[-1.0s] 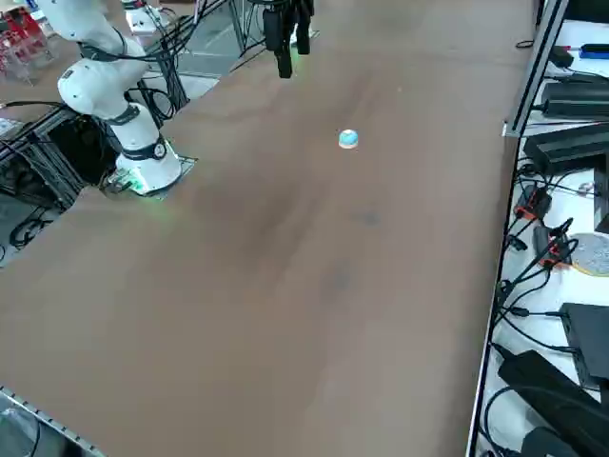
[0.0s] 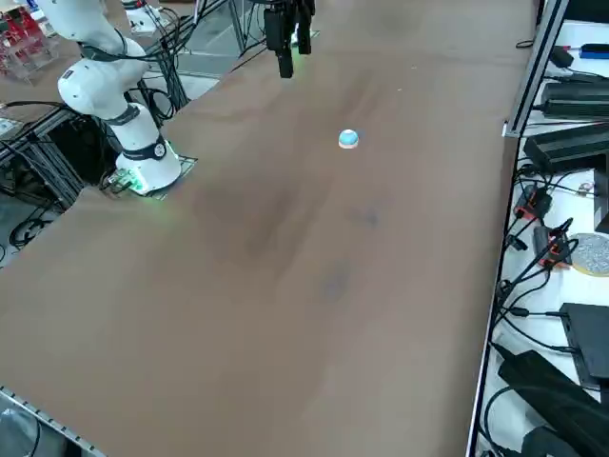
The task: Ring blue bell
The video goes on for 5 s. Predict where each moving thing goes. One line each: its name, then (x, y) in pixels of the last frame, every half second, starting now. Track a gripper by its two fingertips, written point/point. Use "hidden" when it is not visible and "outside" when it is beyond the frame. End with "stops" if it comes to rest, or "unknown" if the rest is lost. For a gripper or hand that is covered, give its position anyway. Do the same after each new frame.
black two-finger gripper: (286, 76)/(304, 53) (289, 78)/(305, 59) (293, 80)/(305, 64) (295, 80)/(304, 69) (301, 78)/(307, 72) (309, 76)/(315, 71) (318, 74)/(323, 70) (329, 94)/(333, 89) (341, 113)/(344, 109) (347, 125)/(349, 121) (347, 129)/(350, 125)

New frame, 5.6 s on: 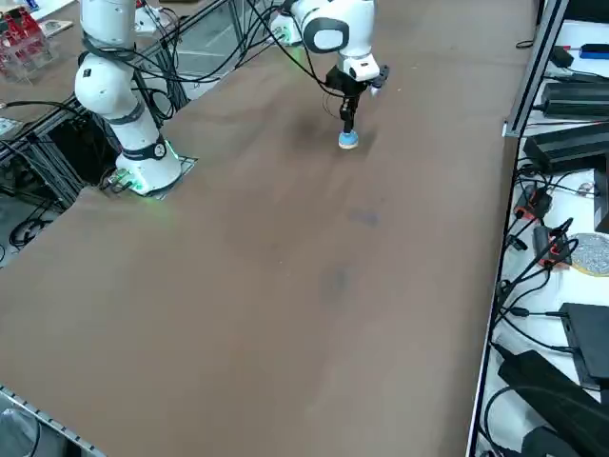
black two-finger gripper: (347, 133)/(350, 129) (348, 135)/(351, 131) (349, 136)/(352, 132) (349, 136)/(352, 132) (347, 135)/(351, 131) (345, 128)/(348, 124) (341, 108)/(346, 104) (338, 89)/(343, 84) (319, 99)/(331, 88) (302, 98)/(318, 80) (285, 84)/(306, 61)

